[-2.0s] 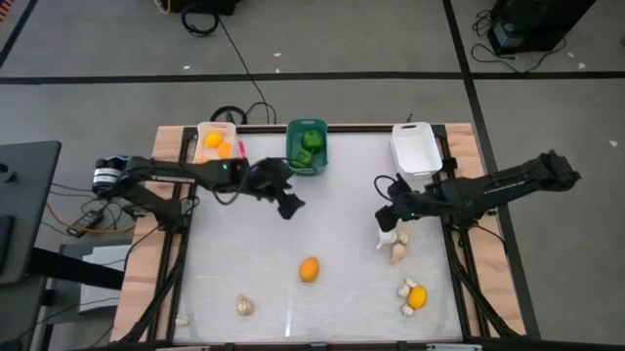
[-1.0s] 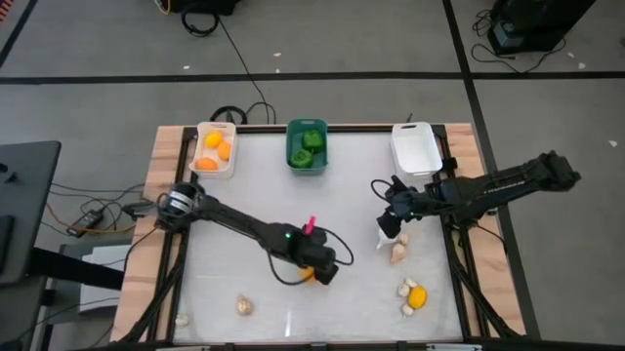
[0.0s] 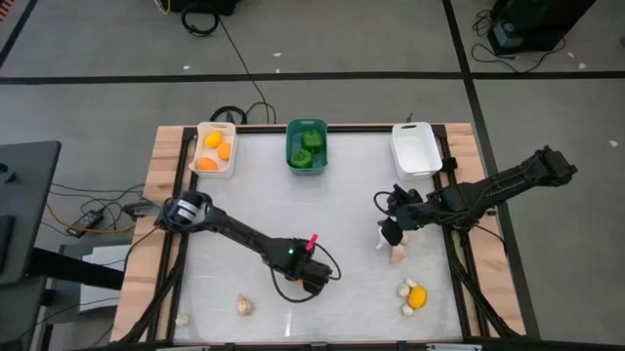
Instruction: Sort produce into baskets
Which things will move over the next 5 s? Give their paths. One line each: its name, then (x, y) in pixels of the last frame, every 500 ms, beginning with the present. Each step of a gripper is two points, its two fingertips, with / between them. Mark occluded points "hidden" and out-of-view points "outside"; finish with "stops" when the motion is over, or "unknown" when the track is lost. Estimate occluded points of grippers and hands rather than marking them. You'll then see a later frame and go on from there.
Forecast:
orange: (305, 274) hidden hidden hidden hidden hidden hidden hidden (213, 146) (208, 150) hidden
robot's left gripper: (288, 267)/(309, 280) (285, 260)/(300, 273) (288, 254)/(301, 268) (293, 237)/(305, 253) (278, 190)/(293, 205) (254, 162)/(268, 175) (225, 140)/(239, 152) (204, 140)/(222, 146) (205, 142)/(225, 147) (212, 137)/(234, 142) (248, 144)/(266, 156)
robot's right gripper: (378, 223)/(386, 213) (377, 219)/(386, 209) (377, 217)/(386, 208) (377, 217)/(386, 207) (374, 218)/(382, 209) (371, 208)/(381, 202) (369, 189)/(380, 187) (369, 189)/(380, 186) (369, 193)/(380, 189) (369, 198)/(379, 192) (373, 204)/(381, 196)

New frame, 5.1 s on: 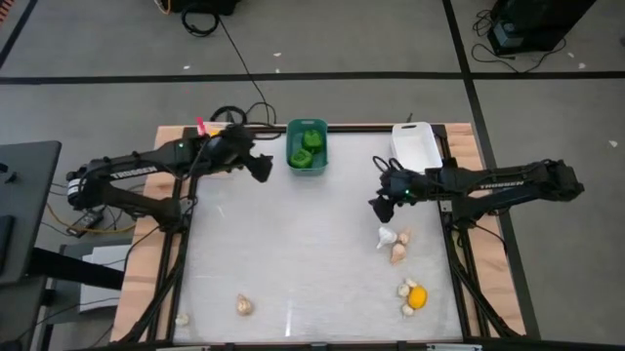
yellow lemon: (417, 297) (417, 297) (417, 297) (417, 297) (417, 297) (417, 297) (417, 297) (417, 297) (417, 297) (406, 285) (388, 262)
robot's left gripper: (255, 145)/(273, 157) (276, 152)/(286, 170) (310, 185)/(315, 201) (322, 226)/(328, 241) (321, 249)/(326, 266) (321, 248)/(325, 267) (324, 244)/(327, 260) (324, 246)/(328, 261) (324, 246)/(327, 261) (328, 246)/(332, 261) (347, 236)/(349, 256)
robot's right gripper: (368, 202)/(375, 192) (364, 192)/(372, 189) (385, 228)/(394, 223) (412, 263)/(419, 254) (437, 304)/(435, 288) (437, 301)/(427, 284) (428, 308)/(413, 291) (425, 311)/(412, 294) (426, 308)/(416, 293) (418, 305)/(411, 287) (374, 256)/(377, 238)

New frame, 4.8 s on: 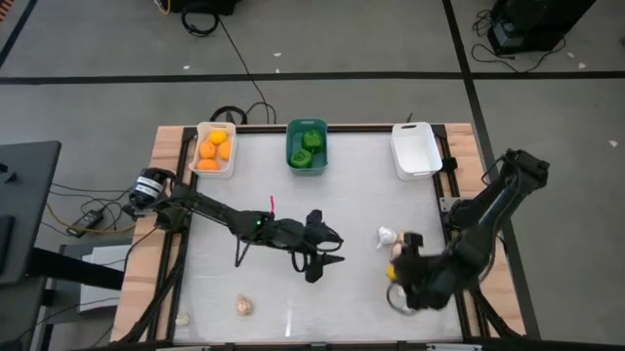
yellow lemon: (394, 272) (377, 247) (360, 222) (351, 207) (349, 203) (349, 201) (349, 200) (349, 200) (349, 200) (349, 194) (336, 170)
robot's left gripper: (344, 242)/(345, 259) (352, 227)/(355, 247) (359, 217)/(356, 243) (359, 203)/(358, 230) (358, 200)/(359, 223) (358, 200)/(359, 216) (358, 199)/(359, 214) (358, 200)/(359, 213) (358, 195)/(359, 213) (358, 195)/(359, 207) (345, 171)/(350, 179)
robot's right gripper: (391, 279)/(391, 261) (363, 241)/(365, 223) (349, 224)/(352, 207) (346, 210)/(350, 197) (345, 204)/(349, 192) (344, 203)/(349, 191) (344, 201)/(349, 190) (344, 201)/(349, 189) (344, 202)/(349, 190) (344, 200)/(350, 188) (371, 180)/(381, 167)

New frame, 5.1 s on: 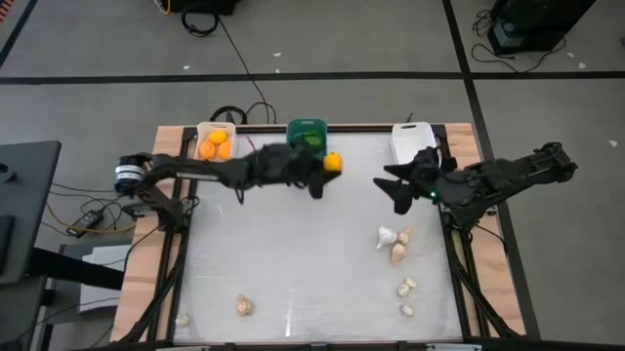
yellow lemon: (332, 163) (258, 135) (227, 143) (222, 153) hidden (223, 163) stops
tan garlic bulb: (244, 306) (244, 306) (244, 306) (244, 306) (244, 306) (244, 306) (244, 306) hidden hidden (227, 312) (226, 312)
robot's left gripper: (336, 164)/(342, 172) (258, 138)/(269, 141) (204, 150)/(217, 155) (207, 157)/(223, 162) (216, 146)/(235, 154) (243, 191)/(255, 205) (256, 254)/(256, 275) (249, 300)/(247, 321) (246, 298)/(245, 318) (236, 287)/(240, 304) (210, 285)/(214, 303)
robot's right gripper: (375, 180)/(385, 169) (370, 190)/(383, 179) (371, 189)/(385, 179) (370, 201)/(383, 190) (364, 214)/(376, 199) (350, 227)/(358, 210) (351, 232)/(359, 215) (352, 238)/(360, 221) (352, 236)/(360, 219) (349, 233)/(357, 216) (347, 230)/(355, 213)

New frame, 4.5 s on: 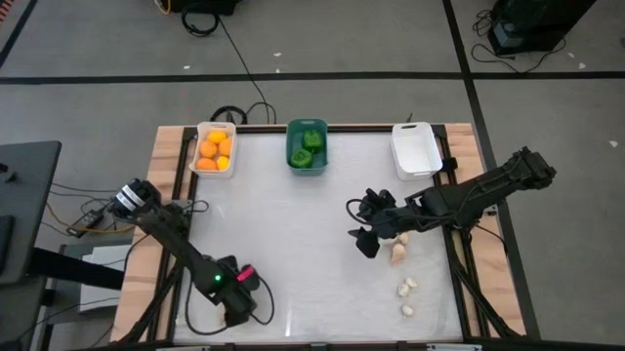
tan garlic bulb: (227, 312) (226, 312) (225, 312) (225, 312) (225, 312) (225, 312) (225, 312) (225, 312) (225, 312) (228, 309) (245, 299)
robot's left gripper: (236, 287)/(240, 304) (210, 285)/(214, 303) (181, 291)/(185, 308) (183, 306)/(185, 324) (182, 314)/(184, 332) (189, 316)/(190, 330) (189, 319)/(190, 326) (199, 323)/(200, 329) (214, 318)/(222, 335) (225, 309)/(233, 320) (237, 311)/(241, 316)

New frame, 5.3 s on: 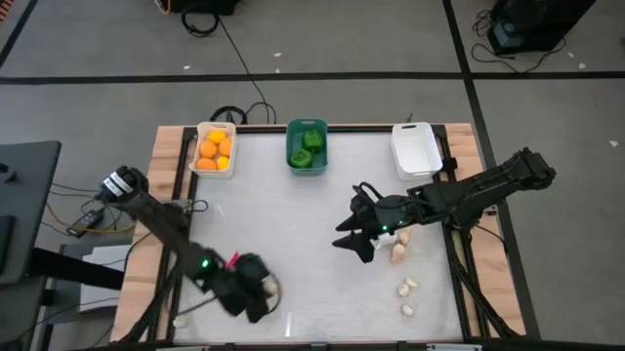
tan garlic bulb: (268, 288) (310, 229) (318, 220) (320, 219) (326, 215) (333, 211) hidden hidden (414, 146) (413, 147) (407, 161)
robot's left gripper: (270, 289)/(273, 296) (310, 226)/(311, 235) (320, 218)/(320, 227) (320, 214)/(320, 223) (317, 207)/(320, 222) (294, 197)/(300, 216) (272, 198)/(279, 214) (260, 203)/(269, 218) (258, 207)/(268, 220) stops
robot's right gripper: (333, 245)/(337, 231) (320, 244)/(326, 229) (317, 230)/(322, 214) (315, 222)/(320, 213) (316, 219)/(319, 213) (332, 205)/(336, 200) (368, 168)/(374, 164) (409, 145)/(417, 143) (408, 147)/(416, 144) stops

